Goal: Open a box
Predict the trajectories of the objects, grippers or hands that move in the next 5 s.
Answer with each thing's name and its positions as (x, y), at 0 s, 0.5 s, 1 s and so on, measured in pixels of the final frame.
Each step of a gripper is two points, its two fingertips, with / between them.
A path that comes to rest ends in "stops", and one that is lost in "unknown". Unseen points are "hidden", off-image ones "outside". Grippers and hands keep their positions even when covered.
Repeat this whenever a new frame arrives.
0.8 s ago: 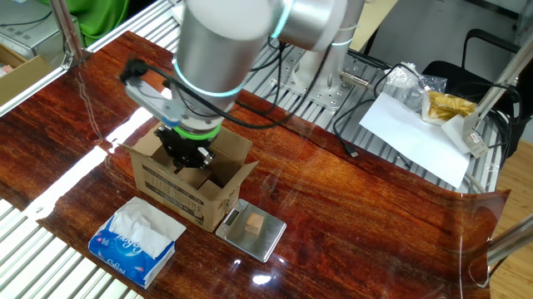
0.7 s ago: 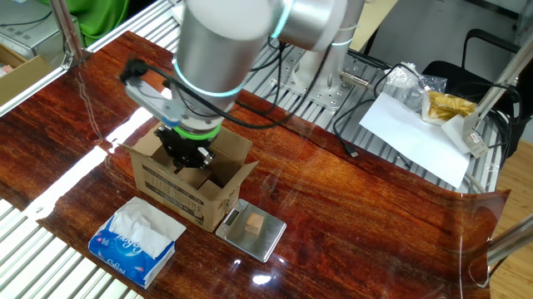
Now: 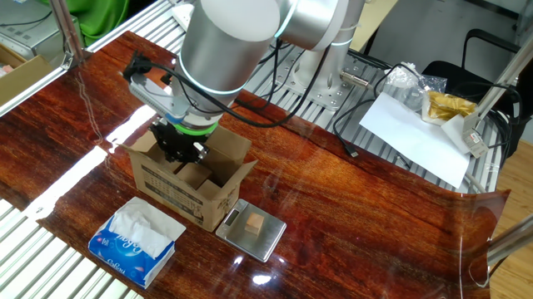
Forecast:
gripper: (171, 159)/(171, 159) (169, 154)/(169, 154) (168, 149)/(168, 149) (164, 147)/(164, 147) (158, 144)/(158, 144) (153, 141)/(153, 141) (149, 136)/(149, 136) (142, 136)/(142, 136) (138, 136)/(138, 136) (136, 136)/(136, 136) (135, 139)/(135, 139)

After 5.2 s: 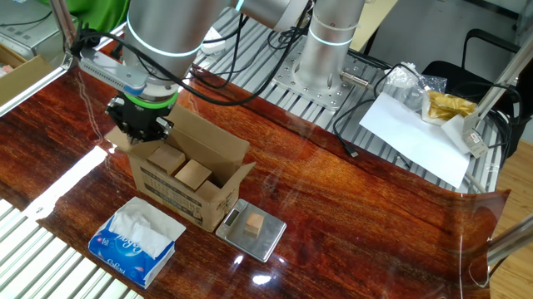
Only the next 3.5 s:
gripper: (134, 141)/(134, 141) (133, 142)/(133, 142) (133, 141)/(133, 141) (134, 139)/(134, 139) (143, 135)/(143, 135) (157, 132)/(157, 132) (168, 129)/(168, 129) (168, 127)/(168, 127)

